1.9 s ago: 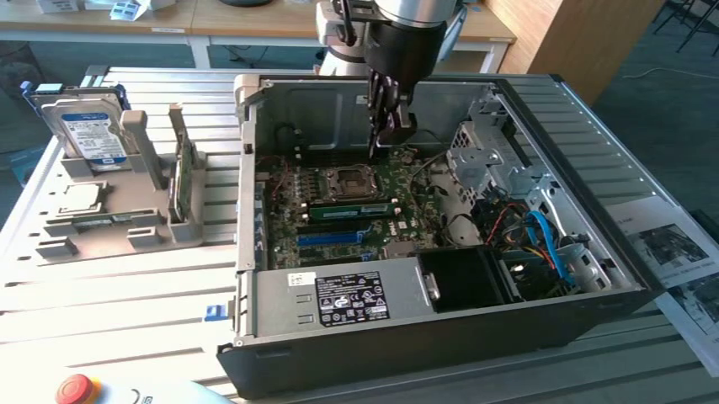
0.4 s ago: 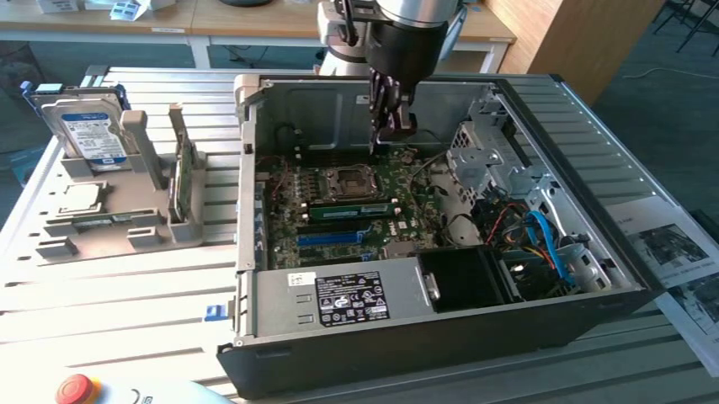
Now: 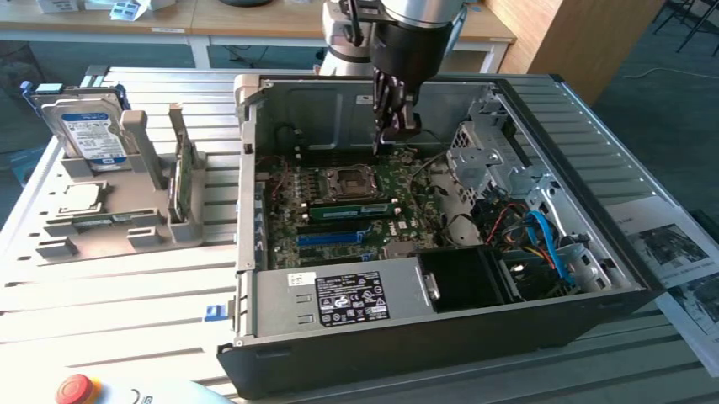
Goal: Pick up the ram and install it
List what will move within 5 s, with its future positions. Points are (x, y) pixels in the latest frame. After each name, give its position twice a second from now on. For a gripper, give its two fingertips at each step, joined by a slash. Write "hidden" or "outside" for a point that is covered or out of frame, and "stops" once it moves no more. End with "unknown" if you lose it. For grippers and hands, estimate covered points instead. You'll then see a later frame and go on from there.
gripper: (380, 153)/(380, 153) (388, 152)/(388, 153) (396, 152)/(396, 153) (406, 152)/(406, 152) (415, 152)/(415, 152) (416, 152)/(416, 152) (416, 152)/(416, 153) (415, 156)/(415, 156) (414, 161)/(414, 161) (412, 165)/(412, 165) (411, 168)/(411, 169)

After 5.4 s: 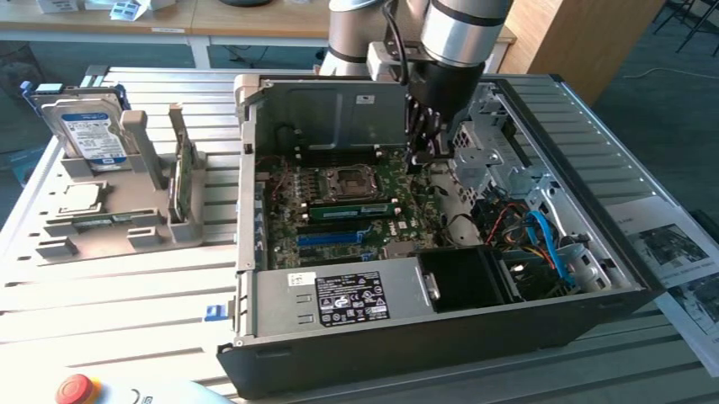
gripper: (410, 171)/(410, 172) (409, 176)/(409, 176) (408, 180)/(408, 181) (406, 184)/(406, 185) (406, 185)/(406, 185) (404, 185)/(404, 186) (399, 186)/(399, 186) (398, 186)/(398, 186) (398, 188)/(398, 188) (397, 191)/(397, 192) (396, 195)/(396, 195)

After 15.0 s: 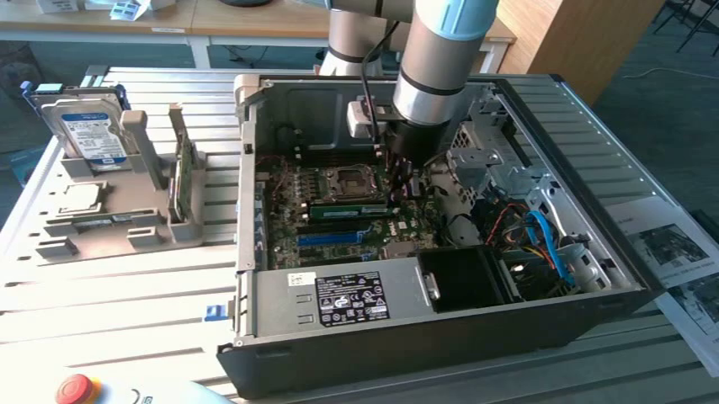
gripper: (390, 205)/(390, 206) (390, 205)/(390, 206) (390, 203)/(390, 204) (391, 200)/(391, 200) (392, 197)/(392, 198) (392, 197)/(392, 197) (392, 197)/(392, 197) (390, 197)/(390, 197) (380, 197)/(380, 197) (368, 198)/(369, 198) (357, 198)/(357, 198)

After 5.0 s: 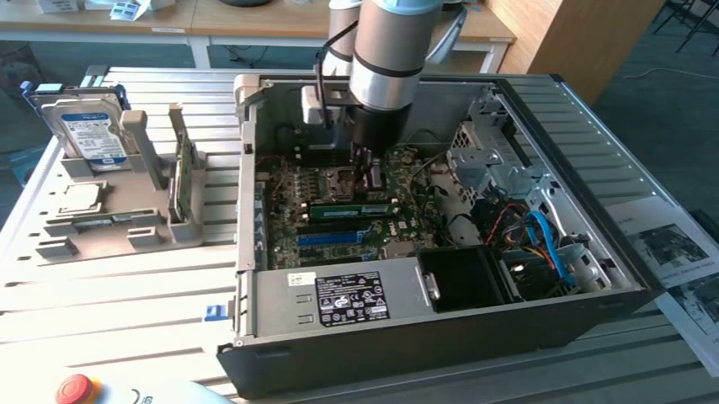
gripper: (357, 198)/(357, 198) (346, 198)/(346, 199) (344, 198)/(344, 199) (344, 200)/(344, 201) stops

